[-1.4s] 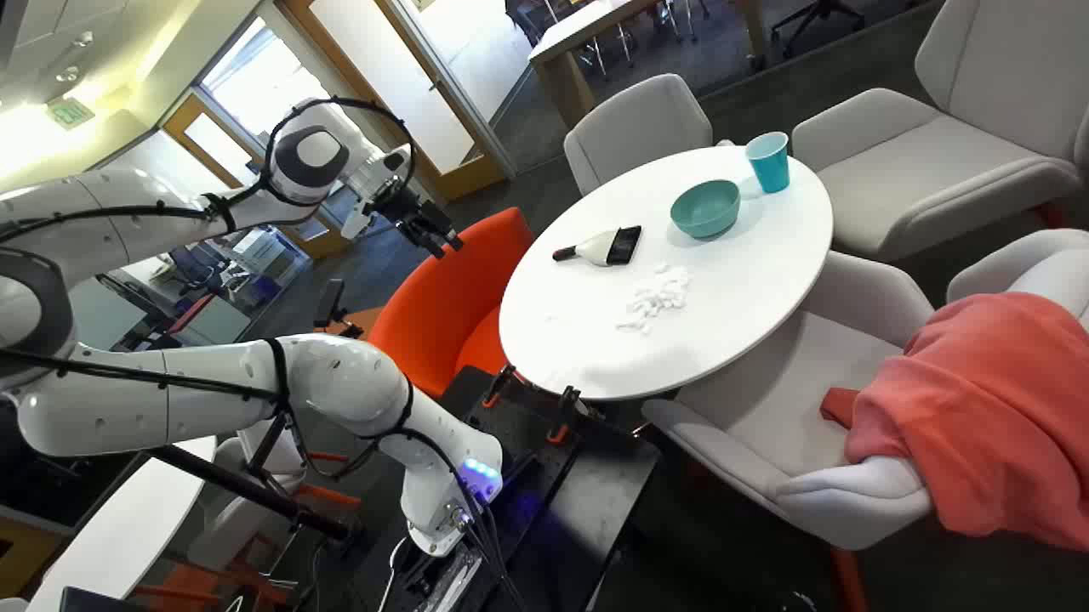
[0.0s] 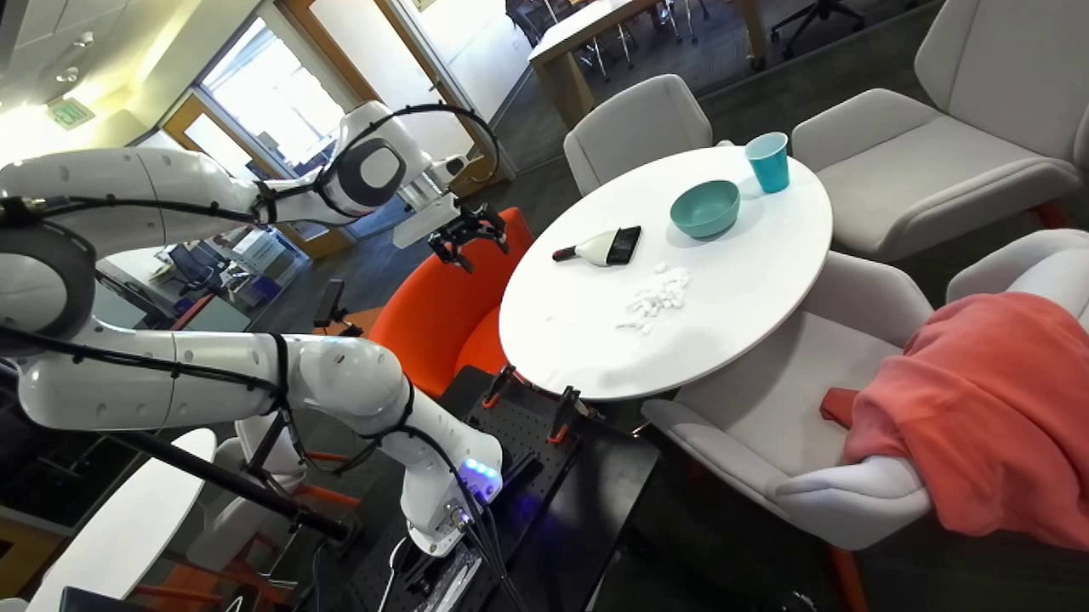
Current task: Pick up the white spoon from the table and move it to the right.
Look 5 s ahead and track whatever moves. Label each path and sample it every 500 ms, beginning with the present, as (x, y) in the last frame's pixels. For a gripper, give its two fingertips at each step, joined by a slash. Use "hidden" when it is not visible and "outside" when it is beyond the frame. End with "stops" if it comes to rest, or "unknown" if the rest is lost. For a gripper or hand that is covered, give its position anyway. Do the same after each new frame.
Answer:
white plastic spoon: (553, 320) (553, 320) (553, 320) (553, 320) (553, 320) (553, 320) (553, 320) (554, 320) (554, 320) (565, 311) (588, 293)
black two-finger gripper: (471, 272)/(507, 253) (480, 277)/(519, 258) (513, 285)/(549, 260) (522, 319)/(557, 295) (521, 324)/(554, 301) (528, 329)/(554, 302) (543, 332)/(566, 308) (546, 327)/(562, 311) (550, 322)/(558, 313) (563, 311)/(568, 306) (587, 294)/(593, 289)

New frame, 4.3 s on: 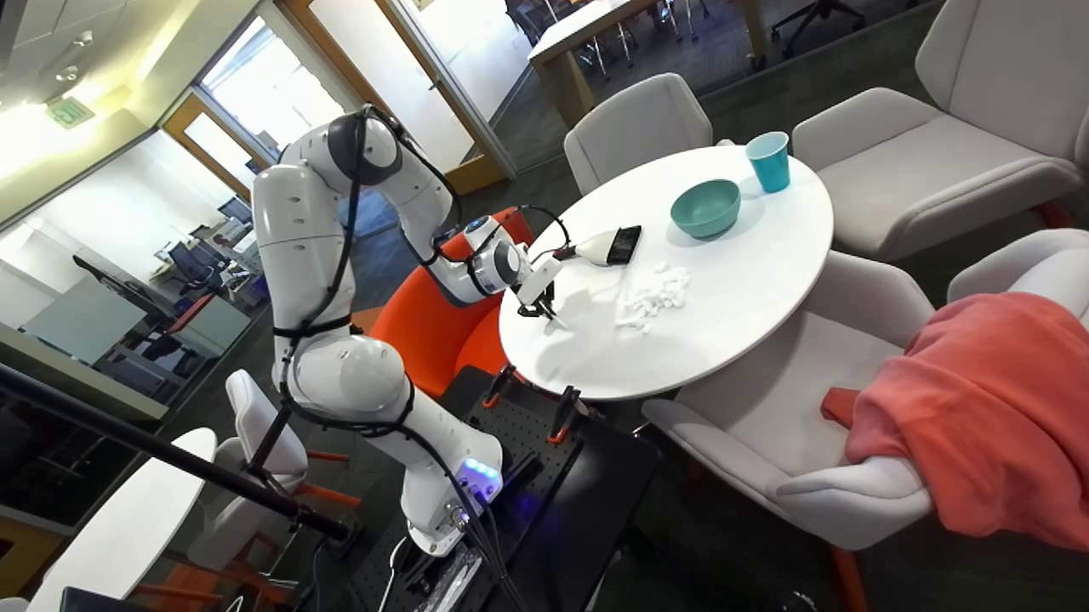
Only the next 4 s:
white plastic spoon: (555, 320) (577, 301) (600, 283) (633, 264) (697, 249) (726, 250) (733, 251) (741, 251) (749, 250)
black two-finger gripper: (551, 320)/(556, 315) (576, 302)/(581, 297) (600, 284)/(606, 279) (634, 265)/(640, 260) (698, 247)/(703, 242) (729, 246)/(734, 241) (735, 247)/(743, 242) (738, 243)/(753, 238) (742, 240)/(764, 235)

